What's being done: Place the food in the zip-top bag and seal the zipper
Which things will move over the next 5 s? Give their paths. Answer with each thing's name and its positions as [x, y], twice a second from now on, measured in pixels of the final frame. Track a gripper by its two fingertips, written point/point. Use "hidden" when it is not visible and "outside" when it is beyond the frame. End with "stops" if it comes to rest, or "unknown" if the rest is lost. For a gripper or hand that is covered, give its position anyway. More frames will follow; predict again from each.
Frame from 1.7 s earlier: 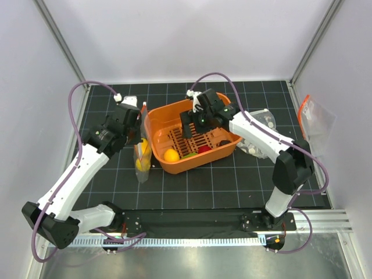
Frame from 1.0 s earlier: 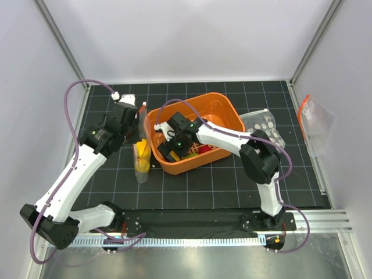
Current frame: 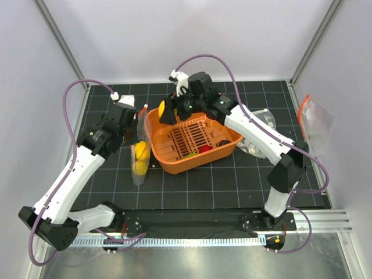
round yellow fruit: [164, 109] [143, 120] [139, 145] [137, 156] [135, 158] [135, 157] [135, 157] [134, 155] stops
green starfruit: [189, 158] [189, 158] [189, 158] [189, 158] [189, 158] [189, 158] [187, 158] [181, 157] [176, 156] stops
robot's right gripper: [160, 122]/[171, 115] [138, 132]/[147, 124] [137, 142]/[152, 132] [154, 134]/[171, 124] [193, 135]/[213, 131] [198, 154]/[217, 146] [197, 161]/[214, 152] [188, 133]/[206, 127] [194, 135]/[212, 130] [210, 116]/[232, 120] [216, 126]/[233, 141]

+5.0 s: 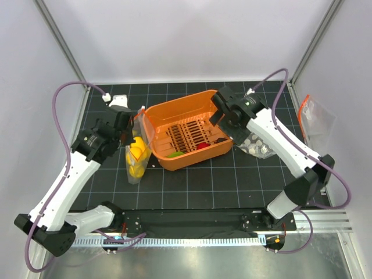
orange plastic basket: [192, 131] [191, 131] [190, 137] [195, 150] [196, 145] stops
clear zip-top bag with orange zipper: [139, 145] [137, 148] [130, 153] [127, 151] [135, 150] [139, 148] [144, 145] [146, 145] stops
round yellow fruit: [135, 153] [133, 156] [126, 160] [122, 158] [129, 157] [134, 154] [139, 152] [142, 152] stops
red pomegranate: [203, 148] [203, 148] [208, 150] [215, 153] [213, 143] [214, 143] [214, 143] [213, 142] [198, 121] [170, 115] [151, 143]
dark purple fruit: [220, 142] [220, 142] [220, 139] [213, 134] [208, 126] hidden hidden hidden [208, 126] [208, 126] hidden
green starfruit: [176, 156] [176, 156] [185, 166] [214, 182] [217, 169] stops
yellow mango: [141, 147] [140, 149] [134, 152] [129, 151] [137, 150] [142, 148] [147, 147] [149, 146] [151, 147] stops
yellow lemon: [137, 170] [135, 173] [127, 176] [122, 175] [130, 174] [134, 171] [139, 169] [141, 169] stops
robot's left gripper: [128, 135]/[128, 135] [126, 137]/[126, 137] [114, 140]/[114, 140] [112, 139]/[112, 139] [121, 136]/[121, 136] [130, 132]/[130, 132] [134, 132]/[134, 132] [135, 132]/[135, 132] stops
robot's right gripper: [216, 126]/[233, 141] [220, 142]/[236, 157] [229, 139]/[231, 140] [225, 125]/[227, 125] [216, 109]/[233, 105] [200, 124]/[216, 116] [203, 145]/[221, 137] [209, 144]/[219, 139] [195, 125]/[206, 120] [165, 115]/[176, 110] [146, 130]/[163, 121]

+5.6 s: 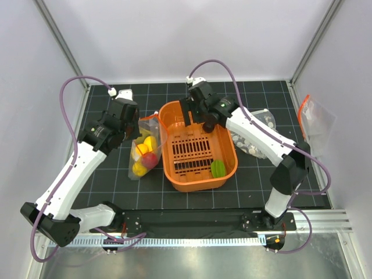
orange plastic basket: [197, 145] [197, 145] [197, 145] [197, 145] [197, 145] [197, 145] [197, 145] [197, 144] [197, 142] [199, 126] [200, 113]
clear zip-top bag with orange zipper: [147, 146] [146, 146] [146, 145] [146, 143] [146, 143] [145, 144] [145, 144] [143, 145] [140, 146] [135, 150] [136, 152]
round yellow fruit: [141, 150] [141, 149] [140, 148] [141, 146] [140, 146] [140, 146] [139, 146] [138, 147] [134, 149] [129, 153] [130, 155]
red pomegranate: [149, 160] [149, 160] [148, 159] [148, 157] [148, 156] [148, 157] [147, 160] [146, 161] [143, 162] [138, 166] [140, 167]
dark purple fruit: [208, 126] [208, 126] [207, 126] [197, 113] [169, 122] [149, 142] [151, 148] [149, 148] [145, 150] [141, 154] [142, 154]
green starfruit: [218, 169] [218, 169] [218, 169] [218, 169] [218, 169] [218, 169] [218, 169] [218, 168] [218, 166] [222, 153] [222, 144]
yellow mango: [151, 145] [150, 145] [150, 144] [150, 142] [150, 142] [149, 142] [149, 142] [148, 142] [142, 143] [136, 147] [137, 149]
yellow lemon: [139, 169] [138, 168] [137, 167] [138, 164] [138, 164] [139, 164] [137, 165] [136, 166] [132, 168] [127, 172] [131, 175]
robot's left gripper: [135, 130]/[135, 130] [135, 130]/[135, 130] [135, 130]/[135, 130] [136, 126]/[136, 126] [136, 125]/[136, 125] [136, 126]/[136, 126] [135, 126]/[135, 126] [135, 127]/[135, 127] [131, 129]/[131, 129] [120, 134]/[120, 134] [122, 136]/[122, 136]
robot's right gripper: [186, 121]/[203, 115] [201, 131]/[217, 124] [203, 128]/[213, 125] [195, 115]/[205, 112] [161, 124]/[169, 118] [146, 139]/[161, 128] [201, 105]/[218, 103] [221, 133]/[237, 130] [222, 130]/[224, 130] [227, 113]/[229, 113] [230, 98]/[232, 98]

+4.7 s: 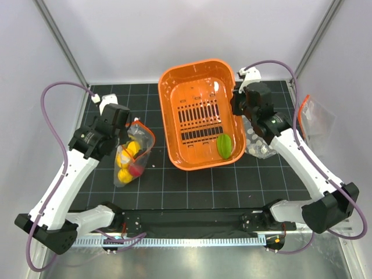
orange plastic basket: [201, 115] [196, 115] [190, 121] [189, 124] stops
clear zip-top bag with orange zipper: [133, 153] [136, 152] [135, 151] [135, 150] [136, 148] [138, 148] [139, 148] [138, 147] [138, 147] [137, 147] [139, 144]
round yellow fruit: [126, 156] [130, 155] [128, 154] [128, 152] [130, 150] [132, 150] [133, 150] [132, 150] [132, 149] [132, 149] [134, 144]
red pomegranate: [136, 169] [140, 167] [138, 167] [138, 165] [139, 164] [141, 164] [142, 164] [141, 164] [140, 164] [140, 164] [143, 158]
dark purple fruit: [138, 156] [142, 154] [141, 153] [141, 152] [142, 151] [145, 151] [146, 151] [145, 151] [144, 151] [144, 151] [147, 147]
green starfruit: [224, 145] [218, 144] [211, 146] [208, 148] [208, 148] [208, 148] [208, 148] [206, 145] [194, 119] [163, 109] [146, 126]
yellow mango: [133, 149] [136, 148] [135, 148] [135, 146] [138, 145] [141, 145] [142, 144] [141, 144] [141, 144] [141, 144] hidden
yellow lemon: [125, 175] [130, 175] [128, 173] [127, 172] [128, 170] [130, 170] [131, 170] [130, 169] [129, 169] [129, 169] [132, 163]
robot's left gripper: [121, 136]/[121, 135] [122, 136]/[122, 136] [121, 135]/[121, 135] [122, 133]/[122, 133] [124, 131]/[124, 131] [126, 131]/[126, 131] [126, 131]/[126, 131] [126, 131]/[126, 131] [125, 131]/[125, 130] [126, 130]/[126, 130] [127, 123]/[127, 123]
robot's right gripper: [231, 101]/[234, 101] [222, 99]/[225, 99] [215, 110]/[216, 110] [209, 99]/[225, 98] [204, 108]/[223, 106] [195, 135]/[215, 133] [197, 149]/[216, 146] [202, 151]/[214, 150] [185, 117]/[198, 116] [154, 107]/[167, 105] [132, 130]/[144, 126]

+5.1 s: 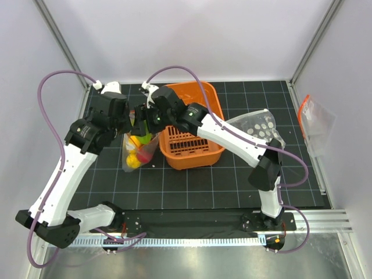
orange plastic basket: [191, 125] [191, 125] [191, 125] [191, 125] [165, 116] [146, 110] [141, 108] stops
clear zip-top bag with orange zipper: [139, 142] [137, 144] [134, 145] [134, 124] [131, 124] [136, 128] [155, 147] [166, 173] [163, 185] stops
round yellow fruit: [134, 142] [133, 144] [130, 146] [130, 126] [128, 124] [135, 127] [155, 145] [166, 169] [168, 177] stops
red pomegranate: [144, 156] [140, 160] [137, 163] [139, 145] [135, 147] [138, 151] [153, 167] [157, 188] [153, 194] stops
dark purple fruit: [148, 145] [145, 148] [143, 150] [142, 132] [140, 136] [144, 142] [159, 160] [165, 187] [161, 198] stops
green starfruit: [142, 132] [129, 152] [124, 153] [125, 134] [125, 133] [131, 137] [148, 154] [157, 177] [156, 187] stops
yellow mango: hidden [142, 139] [141, 141] [144, 119] [143, 119] [150, 126] [173, 148] [183, 176] [176, 188] stops
yellow lemon: [133, 161] [127, 164] [124, 167] [125, 148] [119, 147] [122, 148] [146, 150] [179, 167] [186, 182] [185, 184] [185, 185]
robot's left gripper: [127, 122]/[127, 122] [127, 124]/[127, 124] [121, 126]/[121, 126] [115, 103]/[115, 103] [113, 97]/[113, 97] [121, 102]/[121, 102] [146, 115]/[146, 115] [161, 152]/[162, 152] [163, 170]/[163, 170] stops
robot's right gripper: [133, 133]/[144, 129] [136, 129]/[154, 123] [201, 104]/[221, 103] [218, 127]/[236, 126] [205, 130]/[211, 130] [159, 113]/[177, 115] [193, 109]/[213, 108] [208, 148]/[223, 144] [203, 178]/[208, 173] [192, 188]/[196, 179] [184, 188]/[187, 177]

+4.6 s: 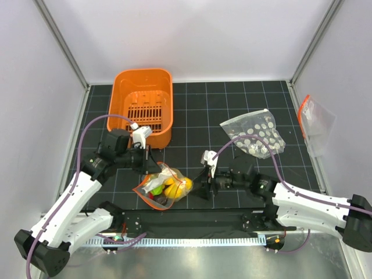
clear zip-top bag with orange zipper: [162, 186] [163, 186] [165, 181] [170, 178] [175, 174] stops
round yellow fruit: [169, 178] [169, 177] [173, 176] [178, 176] [185, 174] stops
red pomegranate: [152, 195] [154, 194] [159, 190] [165, 189] [174, 189] stops
dark purple fruit: [160, 199] [161, 199] [166, 194] [168, 191] [168, 185] stops
green starfruit: [156, 188] [157, 188] [161, 184] [166, 180] [169, 174] stops
yellow mango: [175, 190] [176, 190] [184, 185] [189, 186] [195, 184] stops
yellow lemon: [185, 184] [185, 185] [189, 181] [193, 183] hidden hidden hidden hidden hidden hidden hidden
robot's left gripper: [161, 170]/[161, 170] [161, 169]/[161, 169] [158, 164]/[164, 165] [158, 140]/[173, 149] [181, 139]/[191, 153] [183, 146]/[190, 162] [187, 151]/[191, 163] [191, 154]/[192, 160] [191, 156]/[192, 159] [189, 154]/[191, 162] [191, 156]/[192, 160]
robot's right gripper: [190, 192]/[193, 181] [182, 185]/[184, 178] [187, 175]/[187, 175] [192, 172]/[192, 172] [192, 164]/[192, 164] [193, 163]/[193, 163] [192, 163]/[192, 163] stops

